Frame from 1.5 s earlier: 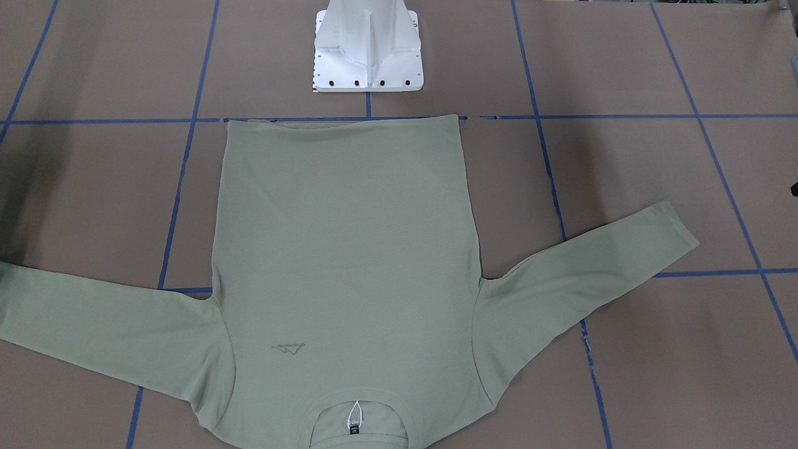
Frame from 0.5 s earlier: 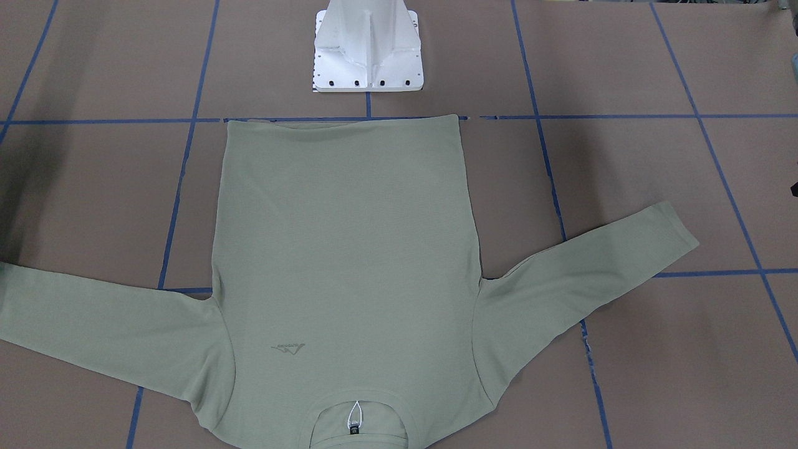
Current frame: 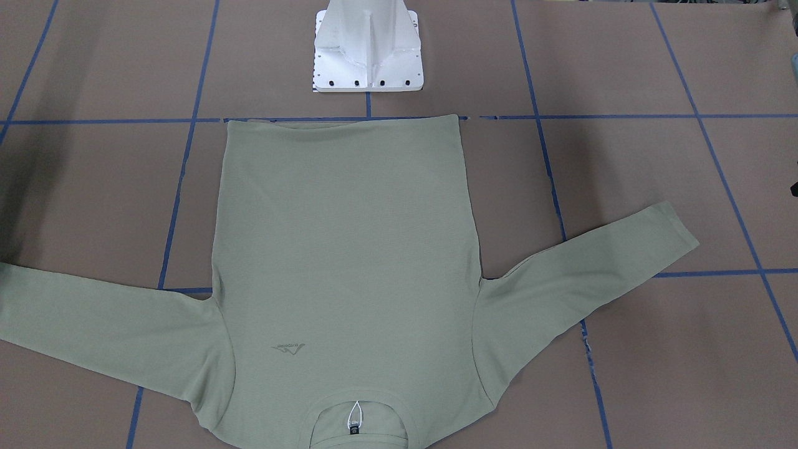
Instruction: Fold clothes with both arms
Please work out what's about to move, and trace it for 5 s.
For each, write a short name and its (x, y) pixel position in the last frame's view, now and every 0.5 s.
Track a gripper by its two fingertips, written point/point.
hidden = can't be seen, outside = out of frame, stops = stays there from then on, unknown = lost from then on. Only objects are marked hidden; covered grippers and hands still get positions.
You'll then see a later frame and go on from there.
green long-sleeved shirt: (343, 294) (343, 294) (344, 294) (344, 294) (356, 293) (368, 291) (377, 289) stops
robot's right gripper: outside outside outside (42, 303)/(40, 303) (192, 305)/(191, 305) (363, 276)/(361, 276) (459, 245)/(457, 246) (456, 260)/(455, 260) (478, 254)/(475, 255) (512, 241)/(470, 253) (488, 238)/(437, 249)

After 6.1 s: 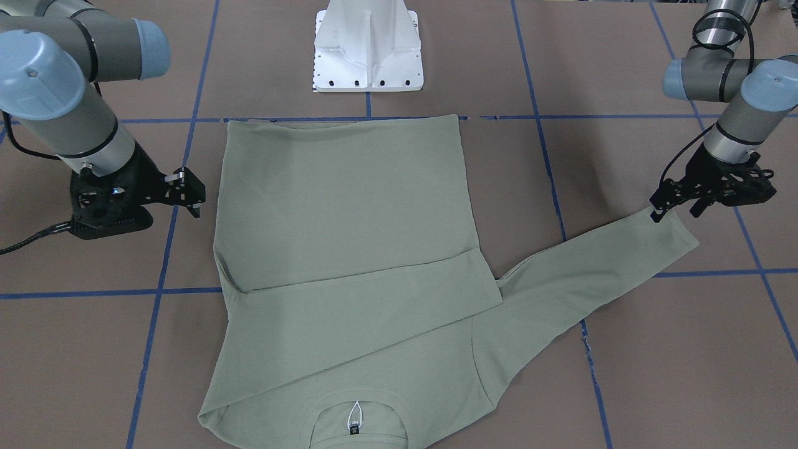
robot's left gripper: (692, 217)/(656, 221) (698, 215)/(662, 221) (697, 218)/(662, 224) (697, 220)/(663, 225) (693, 222)/(663, 226) (690, 223)/(664, 226) (689, 223)/(665, 227) (686, 224)/(667, 227) (683, 225)/(670, 227) (674, 225)/(673, 225) (658, 214)/(656, 215)
robot's right gripper: (200, 215)/(144, 225) (131, 203)/(75, 215) (121, 201)/(65, 214) (118, 201)/(62, 213) (117, 200)/(60, 213) (115, 200)/(58, 213) (115, 200)/(58, 213) (114, 200)/(57, 213) (113, 201)/(56, 213) (111, 201)/(54, 213) (100, 193)/(44, 204)

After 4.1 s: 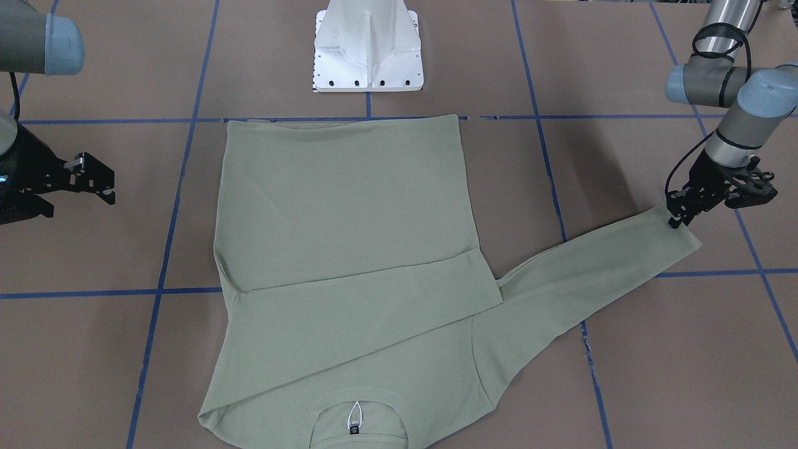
green long-sleeved shirt: (377, 289) (376, 289) (376, 289) (371, 290) (362, 292) (357, 291) (352, 291) stops
robot's left gripper: (681, 226)/(671, 227) (673, 225)/(672, 225) (651, 213)/(649, 213) (580, 221)/(579, 221) (490, 241)/(489, 241) (359, 222)/(357, 222) (303, 218)/(301, 218) (279, 231)/(278, 232) (249, 219)/(247, 220) (239, 224)/(229, 225) (253, 221)/(201, 221)
robot's right gripper: (112, 201)/(56, 213) (110, 201)/(53, 212) (97, 192)/(41, 202) (69, 179)/(13, 187) (30, 159)/outside (23, 160)/outside (22, 164)/outside (22, 165)/outside (22, 167)/outside (25, 170)/outside (29, 176)/outside

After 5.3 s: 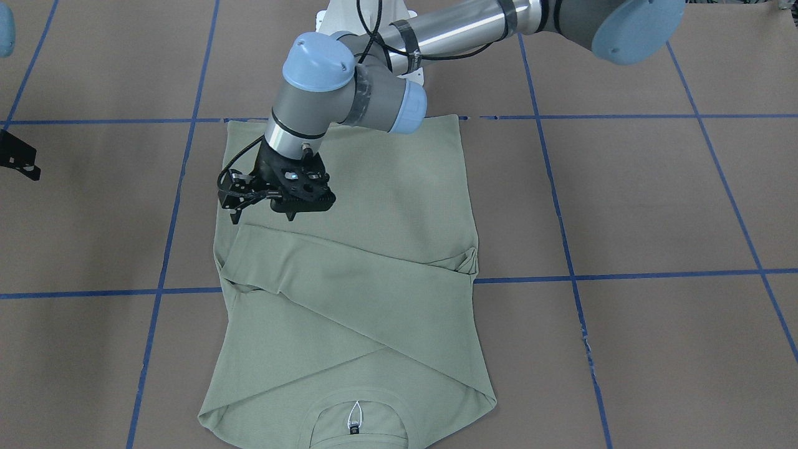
robot's left gripper: (289, 217)/(238, 219) (390, 178)/(344, 175) (448, 149)/(404, 144) (464, 136)/(419, 132) stops
robot's right gripper: (38, 176)/outside (115, 180)/(66, 185) (187, 153)/(143, 156) (244, 128)/(205, 129) (266, 130)/(228, 131) (258, 136)/(220, 135) (255, 137)/(220, 136) (249, 139)/(228, 138) (247, 137)/(227, 136) (244, 136)/(225, 135) (237, 134)/(235, 134)

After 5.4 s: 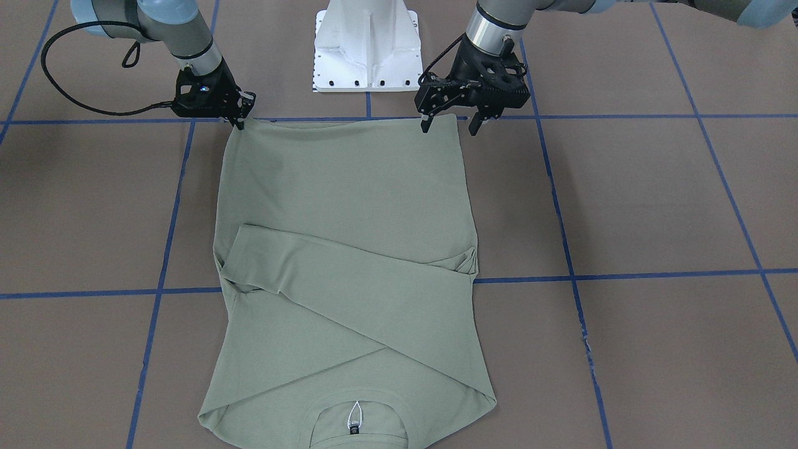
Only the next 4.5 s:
green long-sleeved shirt: (348, 291) (348, 291) (348, 291) (348, 291) (348, 291) (348, 291) (348, 291) (348, 289) (347, 277) (347, 261)
robot's left gripper: (469, 134)/(425, 131) (465, 119)/(426, 122) (461, 115)/(426, 122) (463, 119)/(430, 127) (458, 123)/(437, 128) (457, 124)/(438, 128) (454, 125)/(441, 128) (445, 121)/(443, 121) (445, 98)/(444, 98) (437, 50)/(435, 50)
robot's right gripper: (241, 128)/(240, 128) (245, 123)/(243, 123) (243, 125)/(242, 125) (244, 125)/(242, 125) (243, 124)/(241, 124) (242, 125)/(240, 125) (241, 125)/(239, 125) (237, 126)/(235, 126) (234, 110)/(232, 111) (233, 74)/(231, 74)

